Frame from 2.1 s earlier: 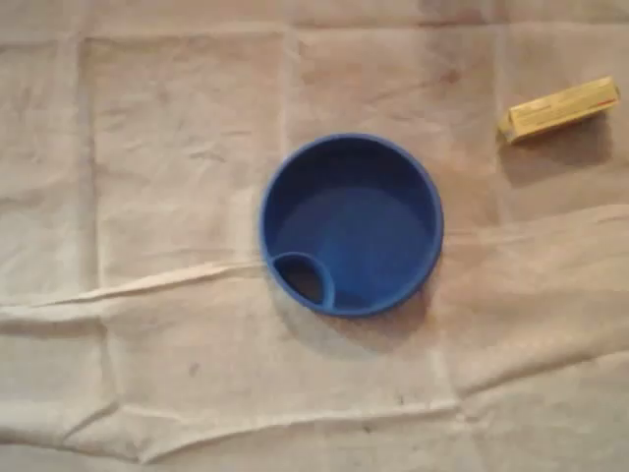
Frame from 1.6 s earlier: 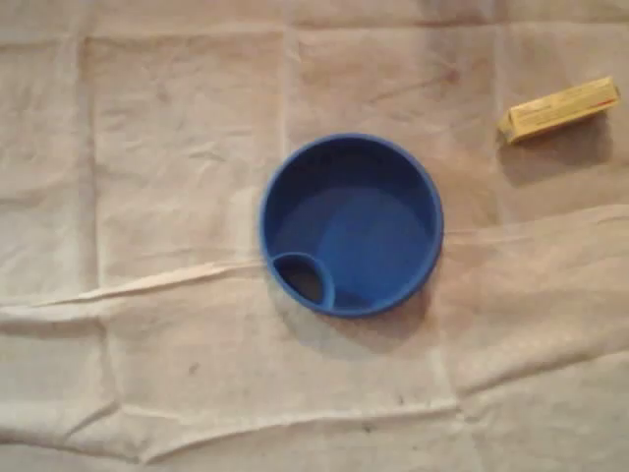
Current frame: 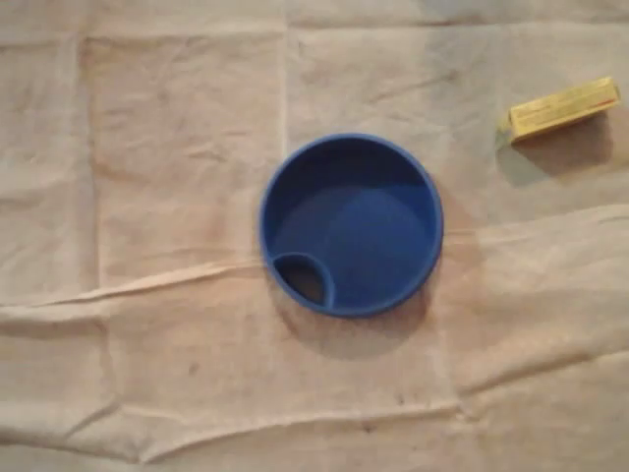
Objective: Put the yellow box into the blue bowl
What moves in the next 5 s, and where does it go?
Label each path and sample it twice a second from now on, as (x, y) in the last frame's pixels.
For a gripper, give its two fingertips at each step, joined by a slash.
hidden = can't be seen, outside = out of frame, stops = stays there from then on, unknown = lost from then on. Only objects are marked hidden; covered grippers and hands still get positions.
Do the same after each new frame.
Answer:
black robot gripper: outside outside outside outside (612, 95)/(608, 68) (627, 106)/(619, 63) (627, 127)/(615, 60) (617, 131)/(606, 57) (619, 132)/(607, 58) (623, 133)/(611, 59) (626, 137)/(613, 62)

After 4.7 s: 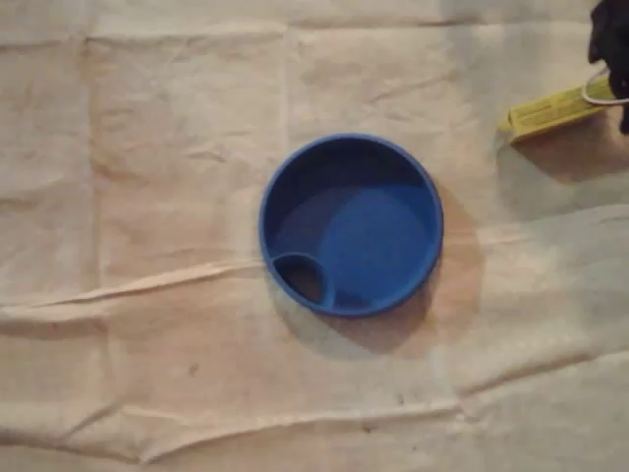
yellow box: (561, 110) (561, 110) (561, 110) (561, 110) (561, 110) (542, 113) (518, 116) (489, 125) (438, 152) (387, 180) (359, 199)
black robot gripper: (625, 134)/(612, 60) (627, 139)/(614, 64) (605, 140)/(596, 68) (612, 135)/(600, 74) (621, 135)/(607, 83) (604, 134)/(592, 89) (580, 133)/(572, 93) (550, 139)/(545, 104) (499, 170)/(496, 134) (447, 201)/(447, 165) (413, 220)/(415, 182)

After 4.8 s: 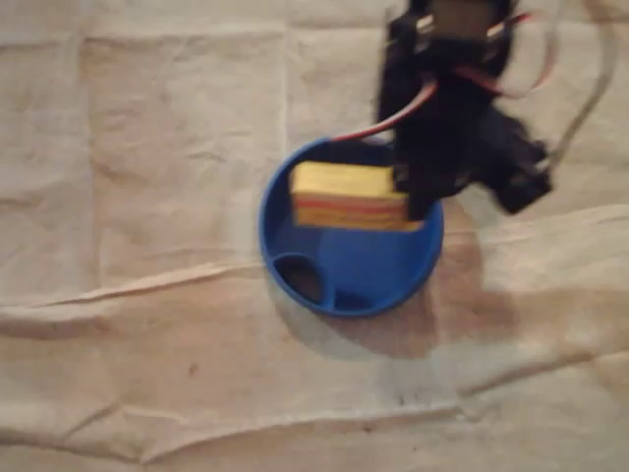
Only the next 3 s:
yellow box: (356, 197) (363, 202) (370, 206) (376, 211) stops
black robot gripper: (417, 219)/(418, 184) (407, 220)/(410, 180) (397, 221)/(402, 175) (387, 221)/(394, 171) (402, 145)/(408, 106) outside outside

